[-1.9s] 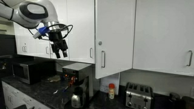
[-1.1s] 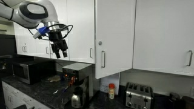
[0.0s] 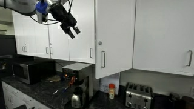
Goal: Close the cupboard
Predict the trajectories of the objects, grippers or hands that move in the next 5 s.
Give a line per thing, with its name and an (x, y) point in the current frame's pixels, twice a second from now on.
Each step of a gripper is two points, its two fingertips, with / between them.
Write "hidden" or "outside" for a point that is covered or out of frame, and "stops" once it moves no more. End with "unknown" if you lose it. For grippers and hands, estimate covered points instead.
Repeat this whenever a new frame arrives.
gripper: (79, 33)/(74, 38) (87, 23)/(82, 29) (89, 21)/(84, 28) (89, 21)/(84, 28) (89, 21)/(84, 28) (89, 19)/(84, 26) (90, 18)/(84, 24) (91, 20)/(84, 25) (96, 22)/(88, 27) (100, 25)/(91, 29) (101, 26)/(92, 29)

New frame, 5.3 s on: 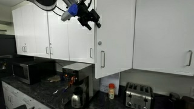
gripper: (100, 27)/(91, 30) (99, 27)/(90, 30) (98, 26)/(89, 29) (96, 27)/(87, 29) (94, 30)/(85, 32) (91, 33)/(82, 35) (88, 34)/(79, 36) (91, 34)/(82, 37) (92, 35)/(83, 38) (88, 36)/(79, 38) (81, 38)/(71, 38)

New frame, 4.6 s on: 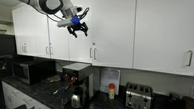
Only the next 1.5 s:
gripper: (87, 36)/(77, 37) (81, 39)/(71, 39) (80, 48)/(70, 48) (80, 53)/(70, 52)

